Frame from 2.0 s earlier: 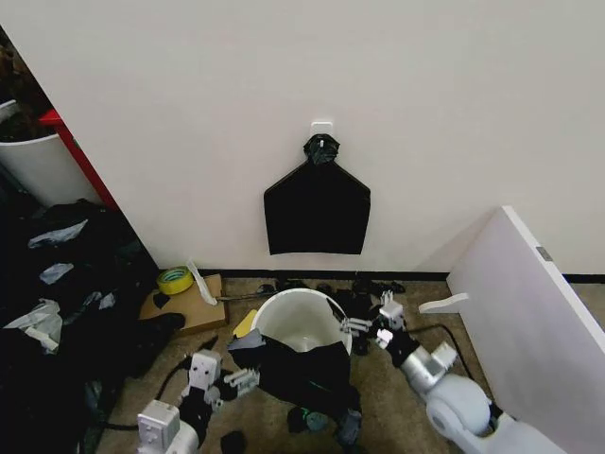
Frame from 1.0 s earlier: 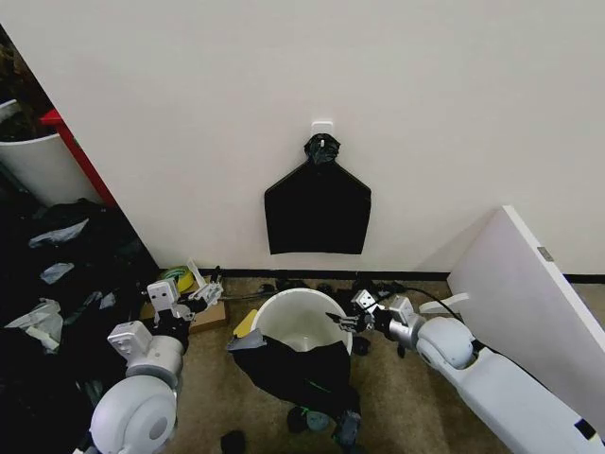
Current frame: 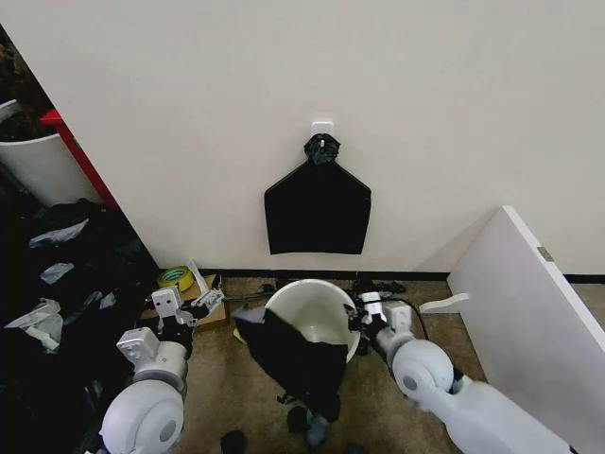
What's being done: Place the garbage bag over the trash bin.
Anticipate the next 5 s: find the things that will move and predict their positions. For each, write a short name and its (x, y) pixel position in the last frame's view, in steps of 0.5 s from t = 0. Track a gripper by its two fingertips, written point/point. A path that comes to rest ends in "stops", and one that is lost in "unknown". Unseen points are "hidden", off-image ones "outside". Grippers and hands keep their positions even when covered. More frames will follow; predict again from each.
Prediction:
black garbage bag: (298, 363) (304, 340) (304, 340) (304, 340) (304, 340) (304, 341) (303, 341) (302, 340) stops
white round trash bin: (310, 329) (330, 334) stops
robot's left gripper: (177, 285)/(215, 276) (179, 288)/(217, 278) (176, 291)/(216, 281) (175, 305)/(212, 294) (179, 304)/(216, 294) (188, 308)/(224, 297) (189, 311)/(225, 300) (227, 326)/(259, 318) (263, 322)/(295, 321) (276, 316)/(308, 321) (282, 320)/(304, 324)
robot's right gripper: (330, 303)/(329, 303) (375, 324)/(374, 323) (380, 336)/(375, 333) (346, 309)/(321, 303) (321, 324)/(285, 323) (319, 329)/(295, 329) (303, 328)/(299, 328) (318, 314)/(317, 314) (312, 318)/(312, 318) (313, 314)/(313, 314) (309, 307)/(309, 307)

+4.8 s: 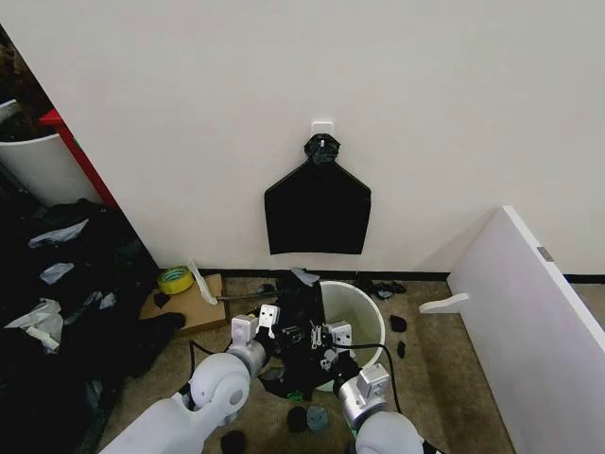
black garbage bag: (300, 339) (297, 333) (292, 316) (291, 303) (285, 295) (282, 298) (284, 306) (286, 314) (288, 322) (290, 325) (289, 327)
white round trash bin: (331, 336) (326, 336) (306, 332) (297, 313) (291, 308) (288, 309) (290, 316) (292, 323) (293, 330) (294, 334) (292, 336)
robot's left gripper: (279, 318)/(307, 323) (282, 322)/(292, 324) (268, 311)/(270, 311) (261, 287)/(263, 287) (259, 273)/(261, 274) (259, 266)/(261, 268) (268, 276)/(270, 278) (271, 281)/(272, 282) (270, 285)/(272, 286) (271, 287)/(272, 288) (271, 291)/(272, 293)
robot's right gripper: (309, 310)/(309, 310) (312, 300)/(312, 300) (337, 295)/(337, 295) (335, 309)/(335, 309) (327, 303)/(310, 317) (345, 285)/(309, 310) (334, 283)/(309, 300) (323, 289)/(316, 294) (331, 289)/(304, 307) (337, 285)/(314, 299) (329, 285)/(325, 287)

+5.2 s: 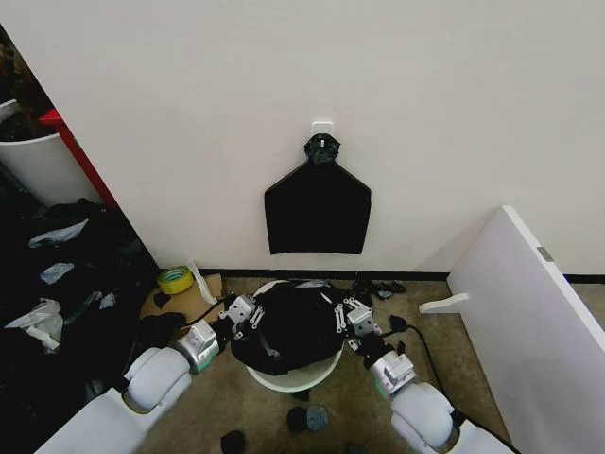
black garbage bag: (288, 327) (293, 327) (289, 309) (290, 302) (293, 298) (296, 295) (300, 302) (305, 308) (297, 304) (288, 298) (284, 295)
white round trash bin: (291, 336) (292, 337) (289, 328) (292, 323) (296, 319) (300, 316) (302, 323) (305, 330) (301, 318) (298, 306) (296, 300)
robot's left gripper: (270, 292)/(272, 294) (280, 301)/(282, 303) (272, 271)/(273, 273) (267, 268)/(268, 269) (263, 266)/(265, 268) (269, 268)/(270, 270) (279, 281)/(281, 283) (280, 281)/(282, 283) (271, 270)/(272, 271) (262, 261)/(263, 262) (264, 258)/(266, 259)
robot's right gripper: (328, 286)/(328, 286) (341, 293)/(341, 293) (341, 304)/(341, 304) (341, 290)/(334, 296) (380, 263)/(354, 267) (328, 293)/(294, 325) (321, 310)/(286, 329) (317, 326)/(295, 338) (296, 339)/(294, 341) (281, 368)/(281, 368) (293, 374)/(293, 374)

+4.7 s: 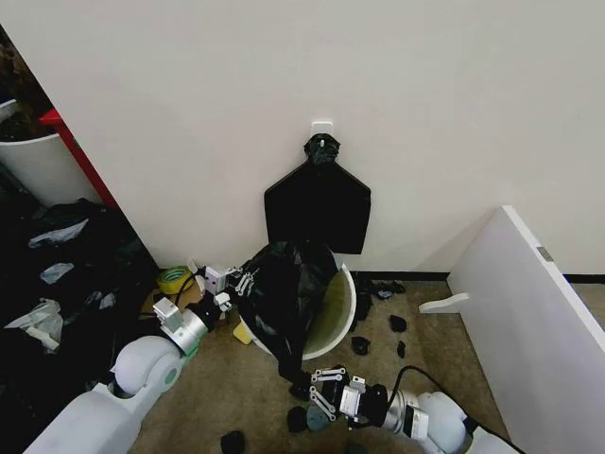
black garbage bag: (285, 295) (284, 295) (282, 295) (282, 298) (283, 311) (283, 312) (283, 312) (284, 312) (285, 312) (288, 306) (293, 301)
robot's right gripper: (283, 377)/(283, 377) (308, 358)/(308, 358) (338, 329)/(338, 330) (316, 365)/(316, 390) (333, 277)/(303, 301) (333, 278)/(314, 279) (343, 280)/(325, 277) (335, 286)/(320, 285) (326, 284)/(321, 284) (331, 280)/(331, 280) (353, 271)/(352, 271)

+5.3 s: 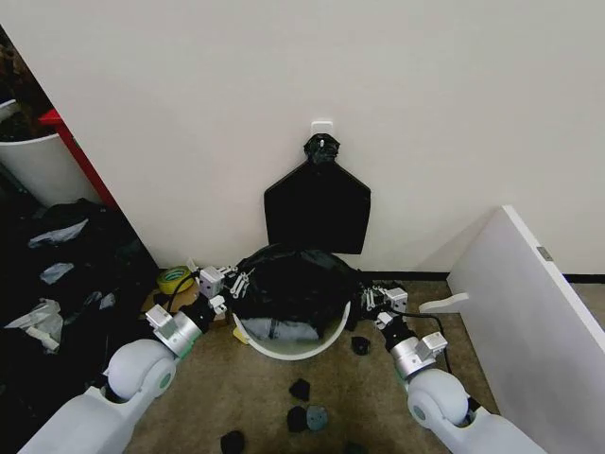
black garbage bag: (295, 289) (287, 276) (280, 267) (281, 267) (280, 270) (279, 271) (280, 271) (281, 271) (282, 273) (284, 275) (286, 277)
white round trash bin: (292, 303) (285, 285) (279, 274) (280, 274) (280, 275) (280, 275) (280, 276) (281, 276) (282, 275) stops
robot's left gripper: (256, 255)/(257, 256) (254, 243)/(256, 244) (239, 237)/(241, 238) (240, 236)/(242, 236) (240, 238)/(241, 238) (240, 237)/(242, 238) (240, 238)/(241, 238) (241, 237)/(243, 238) (238, 235)/(240, 236) (235, 230)/(236, 231) (241, 235)/(243, 236)
robot's right gripper: (360, 272)/(360, 272) (356, 279)/(356, 279) (355, 280)/(344, 275) (338, 309)/(318, 292) (306, 312)/(292, 302) (310, 306)/(302, 301) (316, 319)/(295, 307) (306, 320)/(293, 313) (298, 320)/(298, 320) (302, 341)/(302, 341) (306, 338)/(306, 338)

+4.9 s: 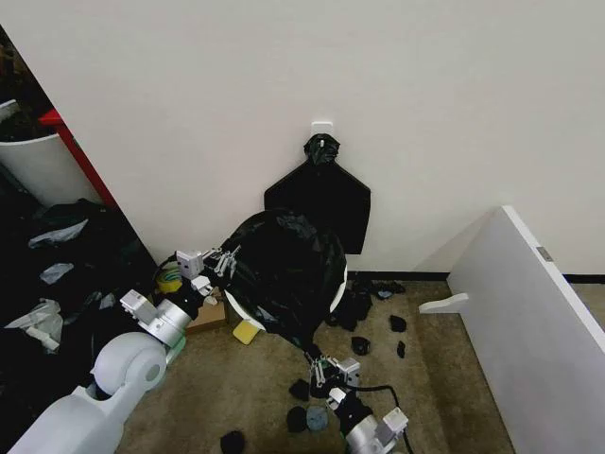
black garbage bag: (285, 277) (288, 276) (290, 276) (291, 278) (294, 281) (300, 268) (299, 264) (292, 270) (287, 276) (287, 280) (290, 284)
white round trash bin: (285, 271) (288, 272) (292, 272) (296, 275) (301, 278) (302, 265) (299, 258) (292, 265) (288, 273) (288, 278) (292, 282)
robot's left gripper: (239, 232)/(241, 233) (242, 237)/(243, 237) (248, 240)/(250, 240) (250, 238)/(251, 238) (253, 239)/(254, 240) (251, 237)/(253, 237) (241, 240)/(243, 240) (244, 240)/(246, 240) (241, 239)/(242, 240) (242, 242)/(244, 242) (248, 245)/(250, 246)
robot's right gripper: (303, 344)/(302, 344) (300, 334)/(299, 334) (295, 347)/(295, 347) (298, 340)/(298, 340) (289, 352)/(289, 352) (344, 309)/(343, 309) (365, 296)/(365, 296) (351, 304)/(351, 304) (376, 297)/(366, 313) (373, 280)/(344, 300) (362, 281)/(327, 292)

